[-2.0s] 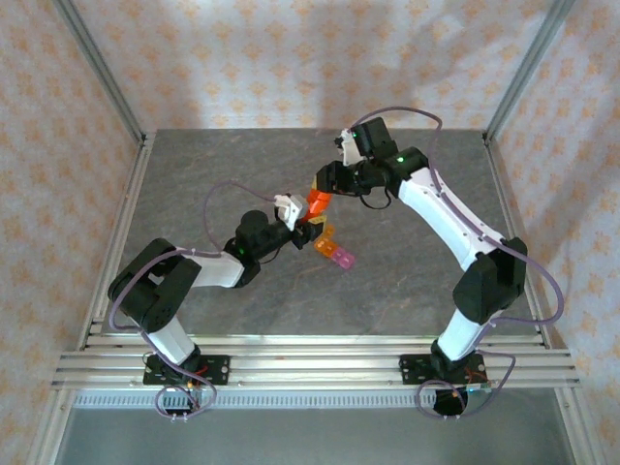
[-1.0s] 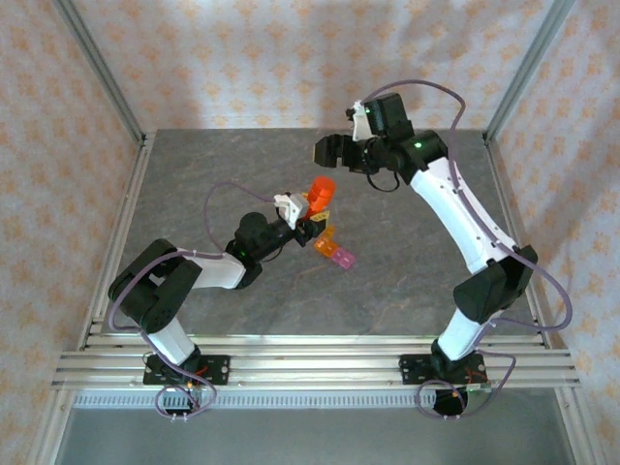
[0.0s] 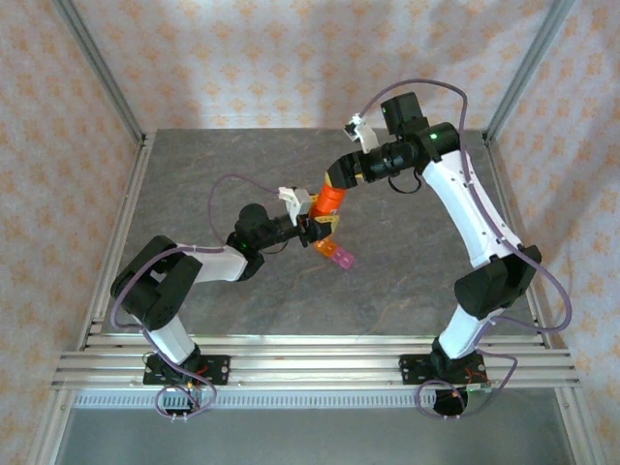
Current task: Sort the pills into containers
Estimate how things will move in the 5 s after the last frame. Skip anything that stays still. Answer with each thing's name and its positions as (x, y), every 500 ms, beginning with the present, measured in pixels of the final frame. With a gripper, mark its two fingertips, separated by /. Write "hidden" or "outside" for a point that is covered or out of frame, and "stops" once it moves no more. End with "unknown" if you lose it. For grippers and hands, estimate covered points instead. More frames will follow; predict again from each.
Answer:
robot's left gripper: (330, 202)/(338, 215) (330, 202)/(338, 216) (326, 207)/(335, 219) (315, 208)/(327, 220) (317, 202)/(329, 214) (318, 201)/(329, 214) (325, 201)/(333, 214) (328, 203)/(335, 216) (327, 203)/(335, 216) (319, 207)/(328, 219) (316, 209)/(326, 220)
robot's right gripper: (328, 181)/(347, 174) (326, 190)/(340, 185) (325, 191)/(337, 191) (319, 192)/(331, 195) (315, 186)/(338, 190) (334, 171)/(359, 171) (331, 182)/(349, 173) (326, 192)/(341, 184) (329, 190)/(338, 185) (323, 193)/(333, 191) (319, 193)/(332, 193)

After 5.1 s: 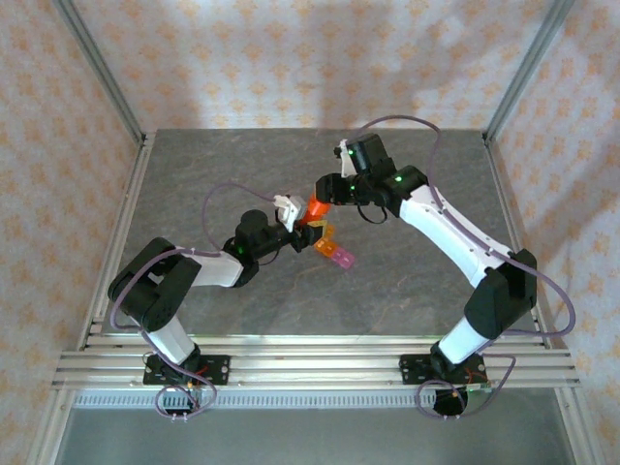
robot's right gripper: (319, 192)/(332, 192) (320, 177)/(344, 178) (325, 187)/(346, 178) (323, 194)/(341, 186) (326, 194)/(337, 188) (323, 194)/(334, 192) (314, 197)/(326, 199) (310, 183)/(332, 187) (317, 178)/(338, 171) (321, 196)/(336, 188) (325, 193)/(334, 189)

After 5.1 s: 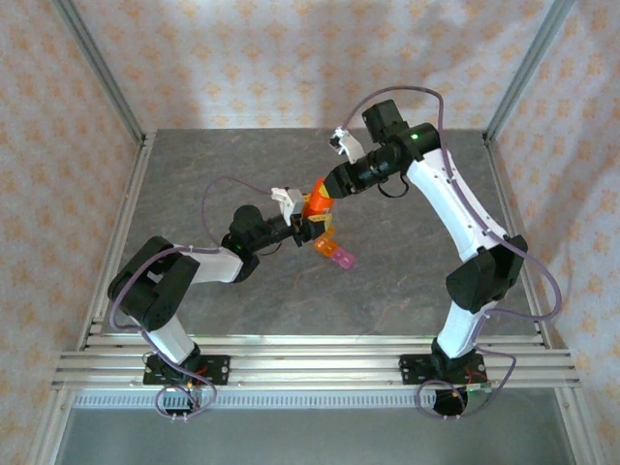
robot's left gripper: (322, 201)/(331, 214) (317, 209)/(328, 221) (312, 208)/(324, 219) (316, 204)/(328, 216) (318, 203)/(328, 216) (325, 204)/(333, 217) (325, 203)/(333, 217) (325, 204)/(333, 217) (314, 211)/(325, 223) (304, 209)/(317, 220) (306, 201)/(319, 212)
robot's right gripper: (325, 193)/(334, 188) (321, 200)/(331, 199) (318, 198)/(329, 200) (312, 185)/(336, 189) (326, 181)/(348, 176) (322, 193)/(340, 184) (323, 194)/(337, 187) (325, 194)/(334, 190) (320, 202)/(331, 201) (316, 202)/(325, 205) (323, 189)/(342, 193)

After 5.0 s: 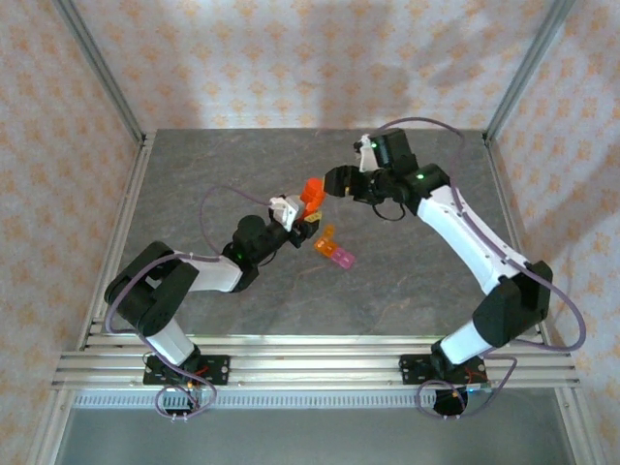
orange pill bottle: (309, 200) (314, 200) (319, 201) (319, 201) (324, 200) (331, 197) (337, 195) (362, 200) (382, 205) stops
robot's left gripper: (307, 200)/(319, 211) (319, 198)/(329, 211) (323, 200)/(331, 213) (323, 201)/(331, 214) (321, 202)/(330, 214) (314, 199)/(330, 216) (303, 209)/(324, 231) (286, 199)/(313, 218) (273, 195)/(303, 210) (270, 194)/(301, 207) (273, 187)/(305, 200)
robot's right gripper: (325, 186)/(346, 191) (318, 179)/(339, 173) (318, 190)/(333, 185) (321, 191)/(331, 188) (319, 190)/(331, 190) (319, 191)/(331, 191) (343, 181)/(355, 182) (378, 181)/(390, 183) (382, 194)/(394, 197) (376, 195)/(398, 200) (362, 177)/(384, 182)

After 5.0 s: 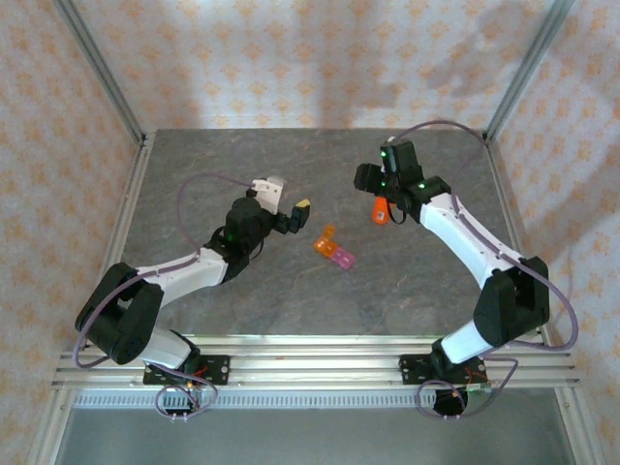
robot's left gripper: (273, 187)/(305, 200) (292, 185)/(303, 191) (307, 193)/(307, 193) (317, 204)/(317, 204) (328, 209)/(328, 209) (331, 212)/(331, 212) (329, 219)/(329, 219) (330, 220)/(330, 220) (330, 225)/(330, 225) (325, 231)/(325, 231) (321, 238)/(321, 238)
robot's right gripper: (362, 176)/(384, 181) (345, 242)/(366, 243) (344, 251)/(365, 252) (343, 255)/(363, 255) stops

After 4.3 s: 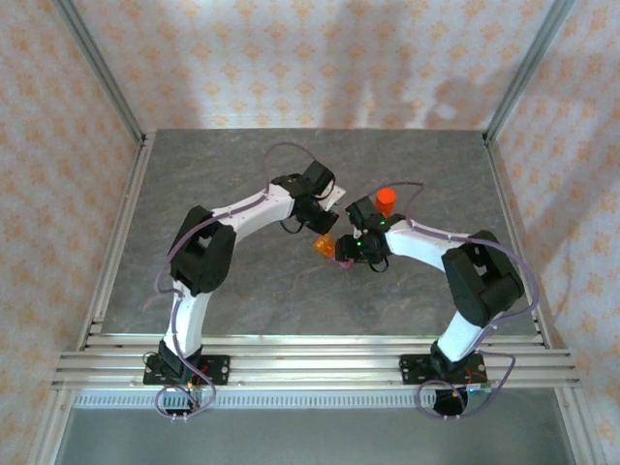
robot's left gripper: (328, 227)/(328, 227) (323, 235)/(323, 235) (321, 242)/(321, 242) (320, 243)/(320, 243) (319, 244)/(319, 244) (319, 245)/(319, 245) (319, 245)/(319, 245) (319, 249)/(319, 249) (316, 248)/(316, 248) (298, 215)/(302, 216) (240, 191)/(276, 200)
robot's right gripper: (342, 256)/(360, 257) (341, 256)/(360, 256) (341, 255)/(359, 256) (341, 255)/(359, 256) (341, 255)/(359, 256) (340, 254)/(359, 256) (340, 254)/(358, 256) (340, 254)/(358, 255) (339, 253)/(357, 254) (338, 244)/(357, 245) (345, 205)/(371, 209)

